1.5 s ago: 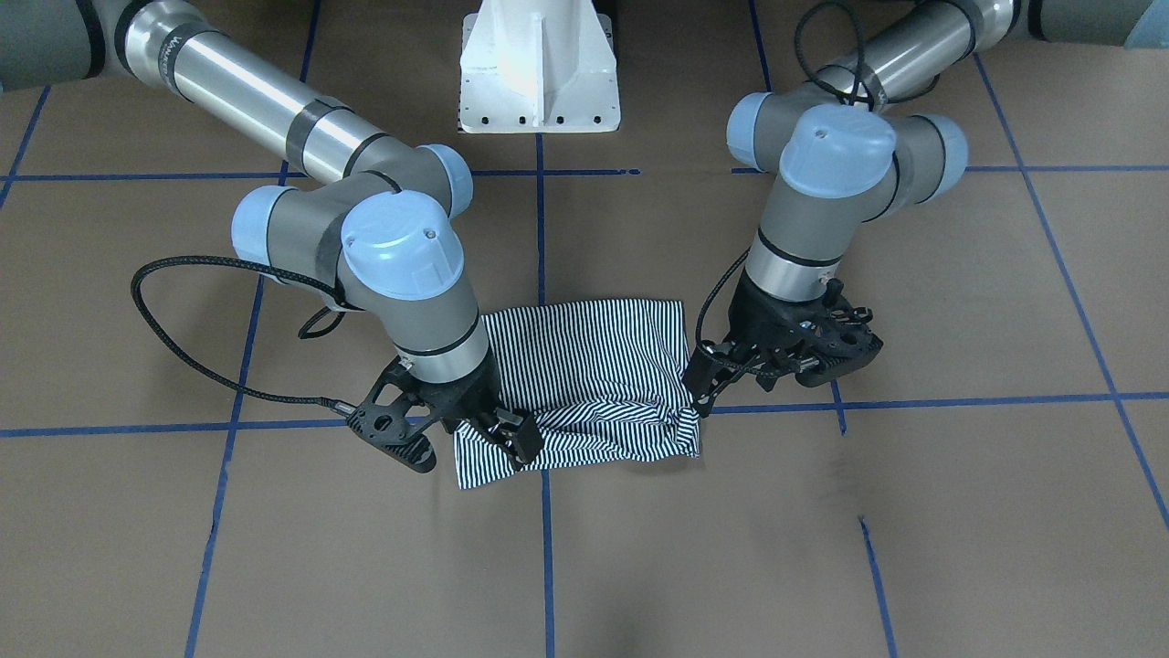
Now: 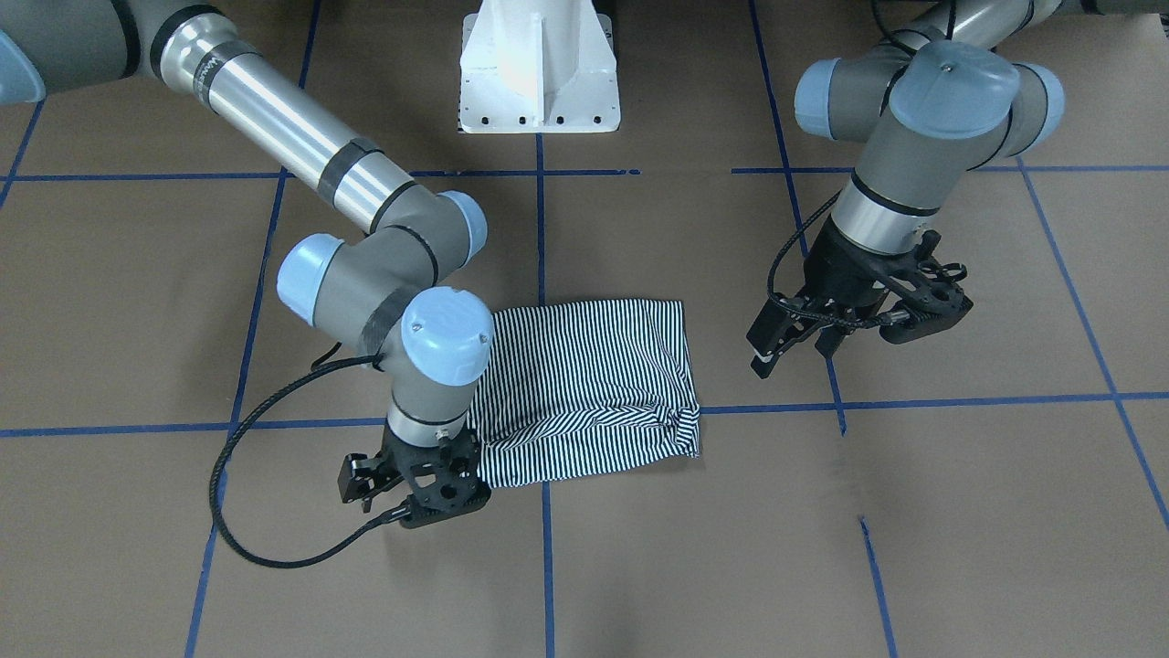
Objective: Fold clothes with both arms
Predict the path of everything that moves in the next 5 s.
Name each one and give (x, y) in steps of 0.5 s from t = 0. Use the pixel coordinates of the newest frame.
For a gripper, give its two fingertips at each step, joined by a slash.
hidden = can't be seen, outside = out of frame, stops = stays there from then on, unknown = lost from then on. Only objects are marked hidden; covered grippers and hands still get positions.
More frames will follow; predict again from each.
robot's left gripper: (819, 357)/(760, 374) (827, 354)/(766, 369) (888, 337)/(821, 342) (1051, 343)/(976, 341) outside/(1130, 328) outside outside outside outside outside outside
robot's right gripper: (443, 486)/(372, 504) (366, 536)/(284, 563) (217, 500)/(118, 529) outside outside outside outside outside stops

